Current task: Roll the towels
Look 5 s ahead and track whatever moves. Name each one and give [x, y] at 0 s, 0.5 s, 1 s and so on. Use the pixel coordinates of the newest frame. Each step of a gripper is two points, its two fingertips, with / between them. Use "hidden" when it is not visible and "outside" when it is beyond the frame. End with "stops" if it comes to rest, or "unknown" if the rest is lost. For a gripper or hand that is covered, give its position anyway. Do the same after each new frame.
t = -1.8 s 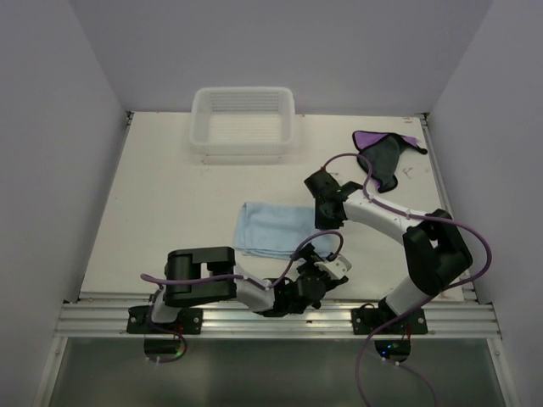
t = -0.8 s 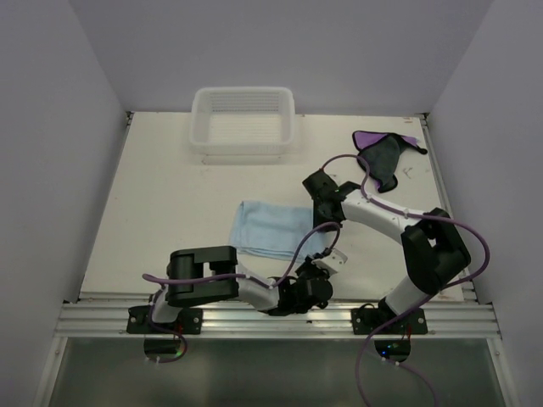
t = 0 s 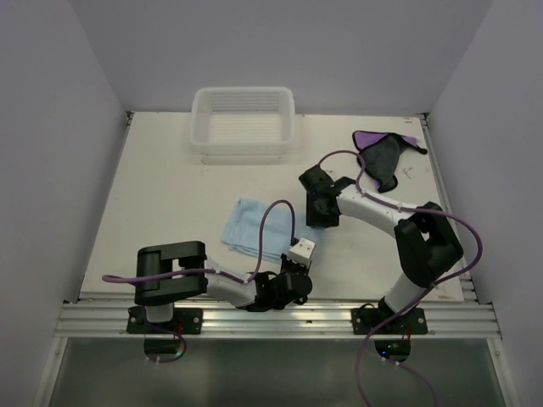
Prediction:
light blue towel: [273, 232] [273, 232] [273, 232] [271, 232] [270, 232] [267, 233] [263, 233] stops
robot's left gripper: [307, 261]/[307, 261] [306, 261]/[306, 261] [304, 261]/[304, 261] [297, 261]/[297, 261] [292, 260]/[292, 260] [287, 259]/[287, 259] [281, 258]/[281, 258] [278, 258]/[278, 258] [272, 270]/[272, 270] stops
robot's right gripper: [313, 225]/[326, 225] [312, 225]/[330, 227] [314, 226]/[320, 228] [317, 227]/[319, 228] [315, 227]/[317, 227] [310, 225]/[312, 225] [306, 225]/[307, 225] [303, 225]/[305, 224] [304, 210]/[314, 209] [308, 203]/[318, 202] [315, 198]/[331, 199]

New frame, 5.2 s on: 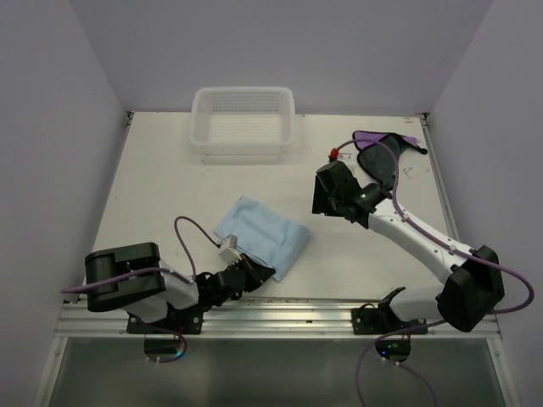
robot's left gripper: [274, 271]/[274, 271] [279, 271]/[279, 271] [283, 271]/[283, 271] [284, 271]/[284, 271] [284, 271]/[284, 271] [284, 271]/[284, 271] [285, 271]/[285, 271] [285, 271]/[285, 271] [285, 271]/[285, 271] [284, 272]/[289, 269] [275, 273]/[283, 271]
robot's right gripper: [317, 206]/[335, 207] [304, 237]/[327, 239] [298, 245]/[317, 249] [297, 245]/[313, 252] [298, 244]/[309, 250] [294, 240]/[303, 244] [296, 240]/[303, 244] [297, 241]/[302, 243] [297, 241]/[302, 243] [299, 240]/[304, 242] [303, 236]/[307, 238]

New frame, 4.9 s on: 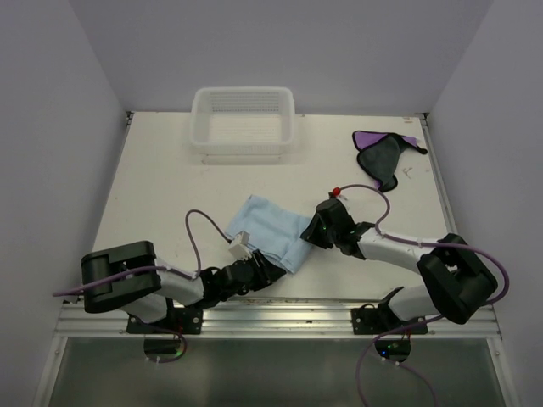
robot's left gripper: [277, 273]/[285, 271] [274, 271]/[290, 273] [272, 259]/[296, 271] [280, 256]/[302, 276] [285, 254]/[305, 274] [291, 259]/[299, 267] [296, 263]/[296, 263] [295, 262]/[295, 262] [294, 263]/[294, 263] [290, 264]/[290, 264] [286, 267]/[286, 267]
robot's right gripper: [302, 236]/[307, 238] [304, 236]/[309, 238] [303, 236]/[308, 237] [303, 236]/[308, 237] [302, 237]/[307, 239] [302, 238]/[307, 239] [302, 237]/[307, 238] [303, 236]/[311, 238] [305, 234]/[316, 238] [305, 230]/[316, 234] [312, 219]/[318, 221]

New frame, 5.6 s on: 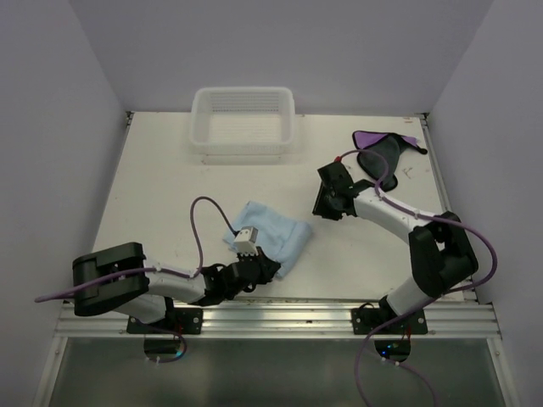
robot's left gripper: [278, 264]/[278, 264] [276, 264]/[276, 264] [274, 265]/[274, 265] [274, 267]/[275, 267] [272, 268]/[272, 268] [273, 268]/[273, 268] [274, 268]/[274, 268] [274, 268]/[274, 268] [268, 267]/[273, 264] [255, 255]/[269, 254] [264, 252]/[283, 261]
robot's right gripper: [315, 213]/[323, 215] [320, 211]/[328, 213] [309, 226]/[323, 230] [293, 235]/[307, 238] [291, 243]/[309, 248] [287, 242]/[305, 247] [283, 245]/[299, 249] [284, 243]/[292, 245] [285, 241]/[291, 243] stops

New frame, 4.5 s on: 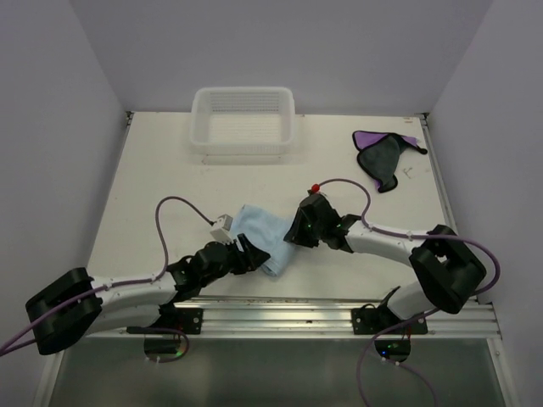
robot's left gripper: [256, 257]/[269, 255] [263, 251]/[282, 260] [268, 252]/[288, 265] [270, 251]/[289, 264] [276, 255]/[294, 269] [280, 257]/[291, 265] [278, 255]/[291, 263] [280, 253]/[285, 256] [278, 253]/[283, 255] [276, 259]/[280, 260] [272, 257]/[276, 257]
robot's right gripper: [286, 238]/[291, 240] [285, 238]/[292, 239] [285, 237]/[292, 238] [285, 238]/[293, 239] [285, 237]/[292, 239] [286, 237]/[293, 239] [287, 237]/[294, 238] [289, 234]/[297, 236] [289, 232]/[302, 235] [299, 215]/[316, 218] [304, 209]/[323, 212]

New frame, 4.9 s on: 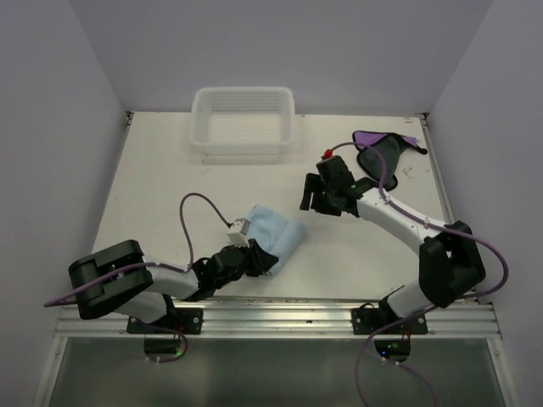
light blue towel: [271, 238] [268, 238] [267, 238] [267, 239] [266, 239] [265, 240] [264, 239] [263, 238] stops
robot's left gripper: [273, 258]/[277, 258] [272, 256]/[276, 256] [273, 256]/[276, 254] [276, 256]/[279, 254] [274, 257]/[276, 255] [273, 257]/[275, 255] [268, 254]/[273, 251] [255, 246]/[265, 244] [262, 238]/[275, 241] [270, 245]/[285, 253] [267, 250]/[283, 259]
robot's right gripper: [302, 207]/[321, 211] [305, 228]/[323, 234] [290, 231]/[307, 237] [282, 232]/[300, 238] [277, 233]/[294, 240] [277, 233]/[291, 238] [277, 231]/[287, 235] stops

